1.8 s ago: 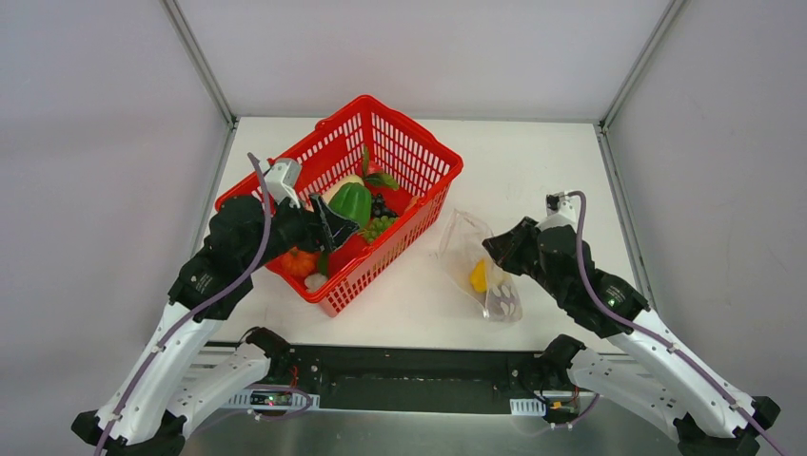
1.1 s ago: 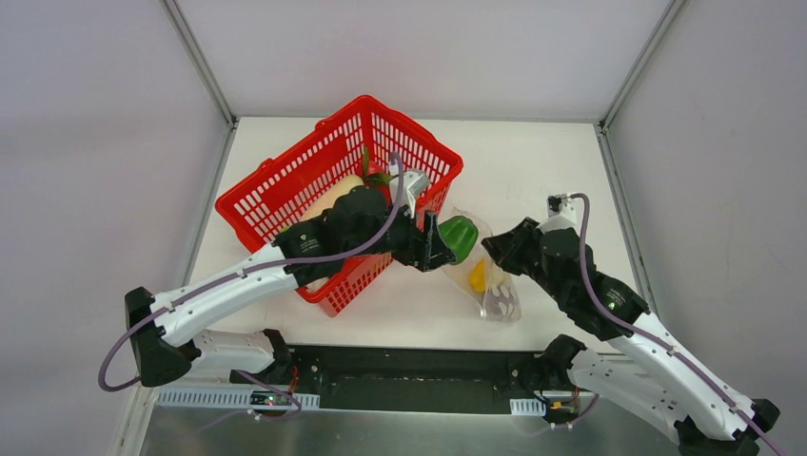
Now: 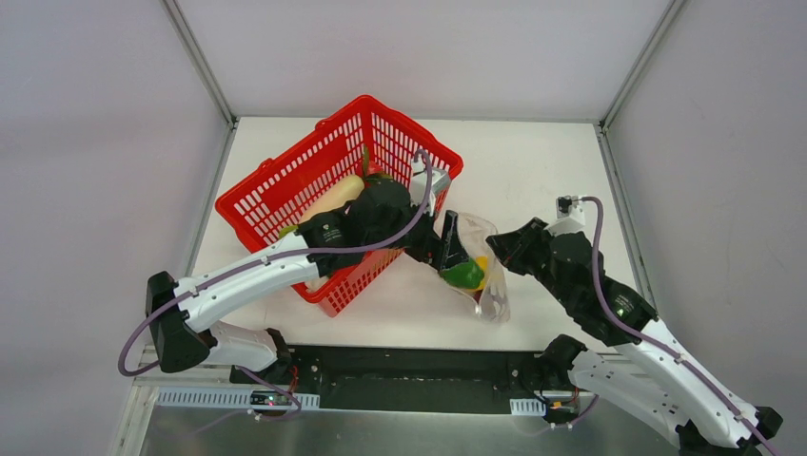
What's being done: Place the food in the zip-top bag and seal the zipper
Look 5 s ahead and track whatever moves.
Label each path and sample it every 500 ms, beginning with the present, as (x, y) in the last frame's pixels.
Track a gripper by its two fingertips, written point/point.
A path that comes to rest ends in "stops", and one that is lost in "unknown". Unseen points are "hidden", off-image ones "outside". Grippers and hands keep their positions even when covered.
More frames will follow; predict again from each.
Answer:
green bell pepper: (463, 273) (475, 293) stops
robot's left gripper: (444, 244)/(468, 258) (434, 238)/(458, 257) (341, 217)/(379, 231) (314, 238)/(352, 242) (328, 257)/(364, 260) (330, 264)/(364, 266) (337, 270)/(365, 273) stops

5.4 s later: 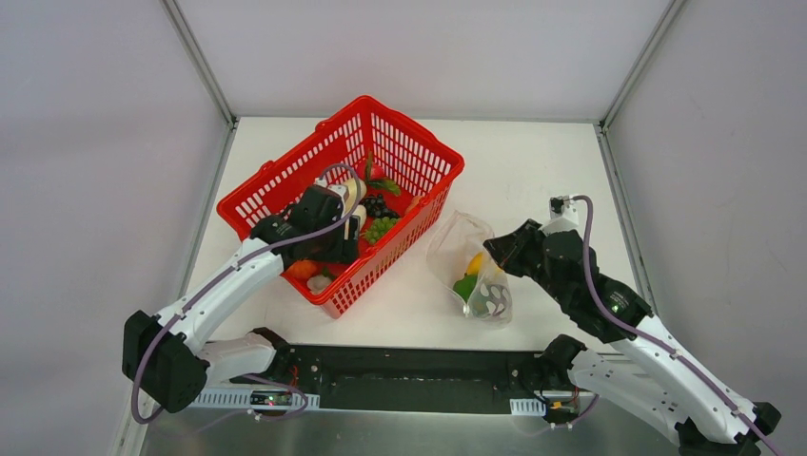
round red fruit: hidden (325, 231) (331, 229) (380, 235) (430, 241) (455, 248) (453, 266) (453, 274) (457, 275) stops
robot's left gripper: (333, 256)/(358, 258) (321, 242)/(347, 242) (319, 230)/(343, 230) (362, 225)/(381, 233) (423, 236)/(441, 251) (448, 238)/(468, 255) (443, 238)/(469, 260) (439, 234)/(464, 255) (410, 242)/(438, 258) (417, 263)/(440, 271) (440, 256)/(440, 256)

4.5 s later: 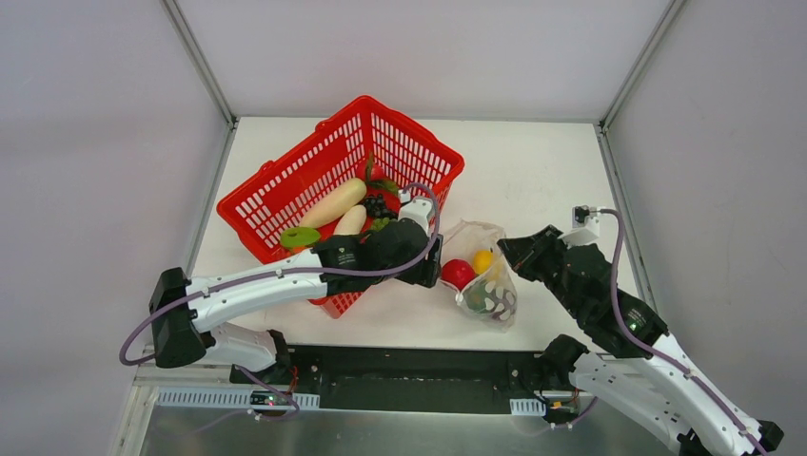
clear dotted zip-top bag: (478, 272) (474, 262) (464, 261) (443, 278) (450, 276) (459, 265) (459, 263) (471, 260) (467, 262) (463, 265) (461, 268)
green bell pepper: (480, 296) (472, 293) (444, 280) (434, 269) (430, 268) (438, 262) (435, 262) (459, 267) (459, 272) (458, 276) (457, 279)
yellow bell pepper: (487, 265) (477, 261) (456, 257) (456, 274) (454, 268) (466, 262) (462, 261) (489, 252) (486, 256) (482, 260) (481, 260)
round red fruit: (458, 275) (460, 277) (462, 285) (429, 293) (431, 295) (443, 291) (441, 290) (476, 287) (479, 289) stops
robot's left gripper: (418, 264)/(439, 271) (443, 252)/(443, 252) (456, 249)/(456, 249) (443, 241)/(443, 241) (448, 242)/(448, 242) (447, 231)/(447, 231) (445, 230)/(445, 230) (434, 237)/(434, 237) (423, 247)/(448, 256) (379, 215)/(416, 233) (325, 215)/(363, 220)
robot's right gripper: (501, 241)/(501, 241) (504, 241)/(504, 241) (504, 243)/(505, 244) (507, 238)/(508, 238) (503, 240)/(519, 245) (489, 264)/(512, 271) (495, 277)/(496, 277) (505, 243)/(505, 243) (491, 240)/(491, 240) (483, 242)/(483, 242) (483, 245)/(483, 245)

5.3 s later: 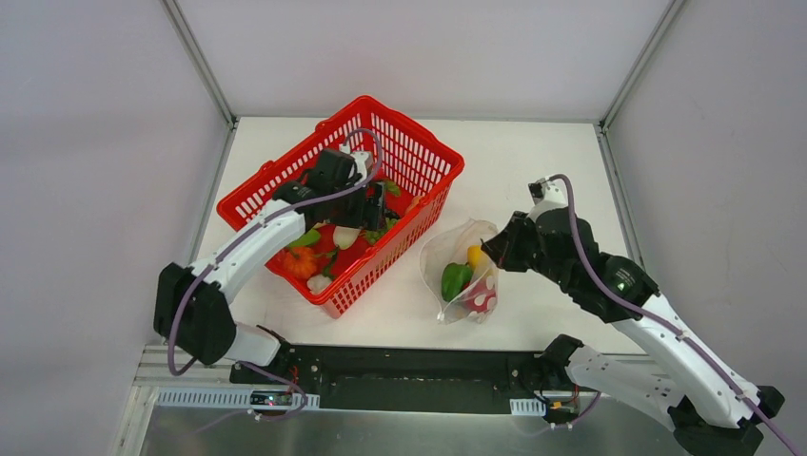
green grape bunch: (380, 229) (380, 229) (380, 229) hidden hidden (376, 232) (365, 217) (369, 218) (387, 233) (420, 261) (439, 253)
robot's left gripper: (358, 222)/(386, 225) (379, 220)/(401, 222) (384, 223)/(405, 228) (375, 232)/(399, 241) (379, 244)/(379, 244) (369, 238)/(369, 239) (352, 223)/(353, 223) (338, 216)/(338, 216) (379, 245)/(379, 246) (409, 268)/(409, 268) (428, 256)/(428, 256)
robot's right gripper: (485, 245)/(485, 245) (489, 247)/(489, 247) (486, 246)/(486, 246) (478, 247)/(478, 247) (478, 256)/(478, 256) (479, 255)/(479, 255) (478, 255)/(478, 255) (474, 251)/(474, 251) (472, 248)/(472, 248) (471, 251)/(471, 251) (466, 253)/(466, 253)

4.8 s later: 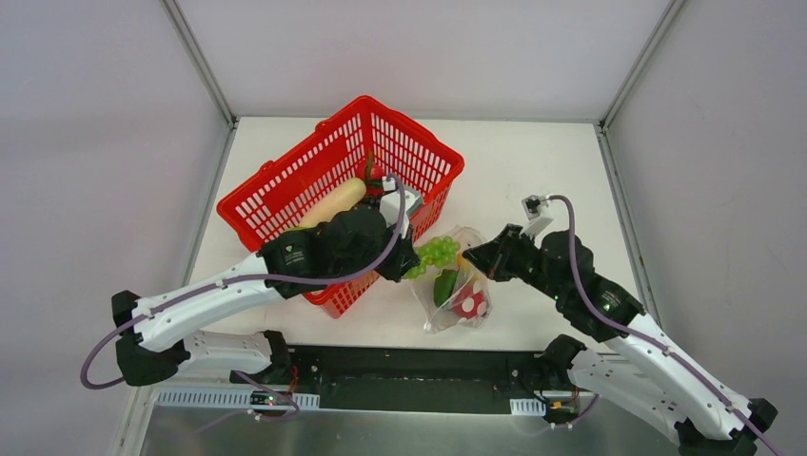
yellow bell pepper: (470, 267) (459, 270) (471, 275) (480, 277) (486, 279) stops
green grape bunch: (432, 256) (452, 247) (445, 272) (451, 270) (454, 270) stops
robot's left gripper: (419, 260)/(419, 260) (441, 252)/(441, 252) (432, 244)/(454, 254) (416, 236)/(442, 250) (372, 233)/(404, 249) (339, 226)/(379, 241) (319, 215)/(357, 223) (339, 249)/(368, 254) (358, 259)/(377, 264) (366, 268)/(375, 271) (362, 248)/(369, 250)
robot's right gripper: (465, 252)/(465, 252) (466, 251)/(466, 251) (473, 247)/(473, 247) (475, 243)/(475, 243) (481, 242)/(481, 242) stops

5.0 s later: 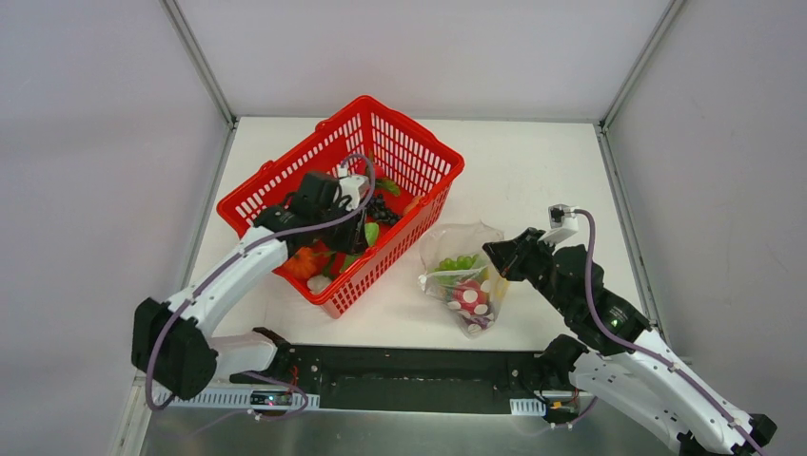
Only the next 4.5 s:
green bell pepper: (445, 285) (445, 285) (445, 285) (447, 289) (451, 292) (456, 295) stops
round red fruit: (469, 299) (469, 299) (469, 299) (471, 300) (476, 305) (481, 306) (484, 306) stops
light green gourd: (361, 247) (347, 226) (399, 240) (446, 247) (457, 256) (461, 263) (470, 263) (466, 282) stops
robot's left gripper: (361, 246)/(368, 248) (344, 225)/(352, 227) (392, 240)/(398, 245) (450, 246)/(456, 252) (450, 256)/(456, 263) (451, 268)/(457, 275) (473, 251)/(485, 260) (475, 255)/(492, 265) (446, 247)/(470, 265) (361, 210)/(399, 225)

